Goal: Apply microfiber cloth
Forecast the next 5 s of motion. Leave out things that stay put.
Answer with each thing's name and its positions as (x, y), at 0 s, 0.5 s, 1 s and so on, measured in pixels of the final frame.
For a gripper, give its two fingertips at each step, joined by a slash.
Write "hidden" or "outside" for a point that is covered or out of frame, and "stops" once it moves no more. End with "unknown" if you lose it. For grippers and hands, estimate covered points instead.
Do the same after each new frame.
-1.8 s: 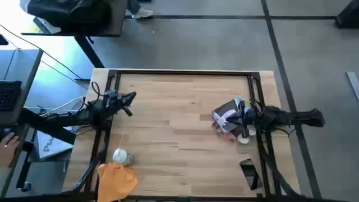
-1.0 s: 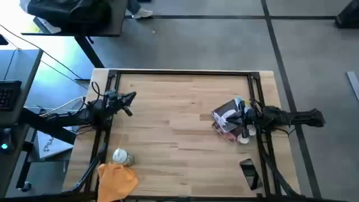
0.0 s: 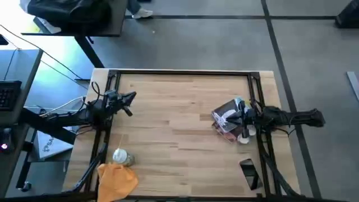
spray can with straw: (123, 157) (123, 157) (123, 157) (123, 157) (123, 157) (123, 157) (123, 157) (124, 157) (126, 157) (126, 156) (130, 153)
left gripper: (136, 93)/(135, 92) (134, 104)/(134, 103) (133, 115)/(132, 114) (132, 125)/(132, 124) (129, 138)/(129, 136) (117, 161)/(119, 158) (110, 166)/(116, 160) (107, 169)/(116, 159) (116, 163)/(126, 150) (118, 161)/(128, 148) (120, 158)/(128, 146)

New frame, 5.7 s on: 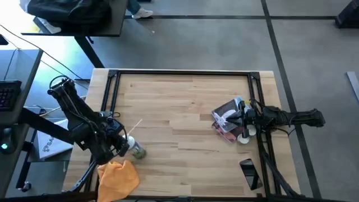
spray can with straw: (135, 148) (133, 137) (137, 127) (144, 126) (149, 124) (150, 122) stops
left gripper: (123, 154)/(130, 143) (125, 144)/(130, 133) (131, 132)/(134, 122) (139, 131)/(140, 120) (143, 128)/(144, 117) (145, 126)/(146, 115) (146, 125)/(147, 114) stops
right gripper: (226, 120)/(226, 118) (226, 120)/(226, 118) (226, 120)/(226, 118) (226, 120)/(226, 118) (230, 112)/(230, 110) (219, 110)/(220, 108) (204, 112)/(204, 110) (194, 112)/(194, 110) (191, 112)/(191, 110) stops

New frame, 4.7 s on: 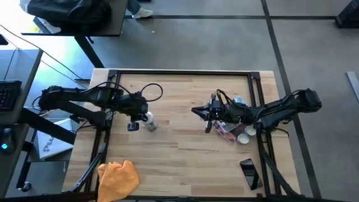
orange microfiber cloth: (117, 181) (117, 181) (117, 181) (117, 181) (117, 181) (117, 181) (117, 181) (121, 180) (151, 171) (158, 167) (159, 164)
left gripper: (142, 125)/(144, 113) (144, 124)/(145, 113) (144, 125)/(145, 112) (139, 123)/(141, 110) (129, 133)/(133, 121) (119, 153)/(126, 144) (116, 171)/(122, 166) (123, 178)/(126, 175) (158, 173)/(158, 166) (155, 180)/(155, 172) (151, 179)/(152, 169)
right gripper: (191, 111)/(192, 108) (191, 111)/(192, 109) (191, 111)/(192, 109) (191, 111)/(192, 107) (191, 112)/(192, 107) (191, 119)/(191, 113) (188, 138)/(188, 132) (182, 161)/(182, 155) (194, 166)/(194, 160) (195, 164)/(196, 159) (191, 159)/(192, 154)

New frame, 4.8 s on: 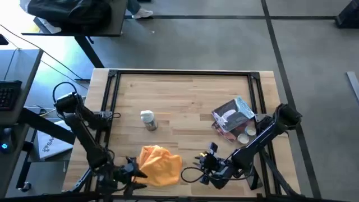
orange microfiber cloth: (158, 166) (160, 162) (166, 149) (167, 147) (167, 148) (168, 148) (169, 149) (170, 150) (169, 147) (168, 147) (171, 144)
left gripper: (147, 186)/(148, 177) (156, 167)/(158, 158) (164, 152)/(164, 144) (165, 149)/(166, 142) (165, 149)/(166, 143) (165, 149)/(166, 143) (168, 152)/(167, 145) (170, 152)/(167, 144) (164, 152)/(163, 141) (152, 158)/(151, 148) (151, 158)/(150, 149)
right gripper: (193, 163)/(195, 158) (188, 153)/(189, 148) (183, 145)/(185, 139) (183, 144)/(185, 138) (185, 145)/(186, 141) (186, 145)/(187, 143) (195, 149)/(196, 145) (215, 158)/(217, 154) (233, 167)/(237, 160) (231, 167)/(234, 160) (213, 158)/(216, 153)

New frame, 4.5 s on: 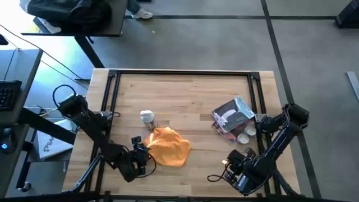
orange microfiber cloth: (168, 147) (171, 144) (173, 141) (177, 137) (181, 124) (193, 109) (201, 101) (204, 98) stops
left gripper: (152, 158)/(151, 148) (151, 158)/(150, 149) (151, 158)/(150, 149) (150, 158)/(149, 149) (148, 157)/(148, 148) (147, 155)/(146, 147) (148, 154)/(146, 146) (149, 154)/(147, 145) (159, 154)/(156, 148) (170, 155)/(167, 153) (169, 157)/(166, 154)
right gripper: (231, 167)/(234, 160) (213, 158)/(216, 153) (195, 150)/(198, 146) (181, 141)/(183, 138) (182, 127)/(183, 124) (191, 112)/(192, 110) (200, 108)/(201, 103) (206, 112)/(207, 104) (222, 138)/(226, 131) (240, 170)/(248, 164) (241, 173)/(255, 169)

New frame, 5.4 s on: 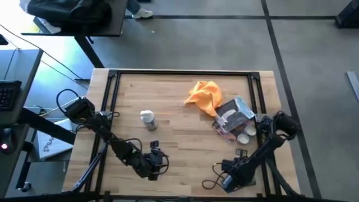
black smartphone: (245, 172) (243, 170) (241, 166) (222, 157) (214, 154) (215, 154) (207, 153) (195, 152) (187, 151) (185, 153) (185, 153)
left gripper: (168, 157)/(166, 154) (168, 157)/(166, 154) (168, 156)/(166, 153) (170, 153)/(168, 150) (171, 151)/(169, 149) (172, 150)/(169, 148) (174, 151)/(172, 147) (178, 152)/(176, 145) (183, 155)/(182, 145) (186, 161)/(184, 149) (185, 161)/(183, 149)
right gripper: (236, 170)/(251, 168) (236, 167)/(250, 166) (236, 171)/(247, 162) (219, 164)/(221, 152) (218, 161)/(220, 150) (221, 161)/(225, 154) (213, 160)/(217, 154) (200, 159)/(203, 153) (191, 159)/(194, 153) (189, 161)/(192, 155) (189, 163)/(192, 158)

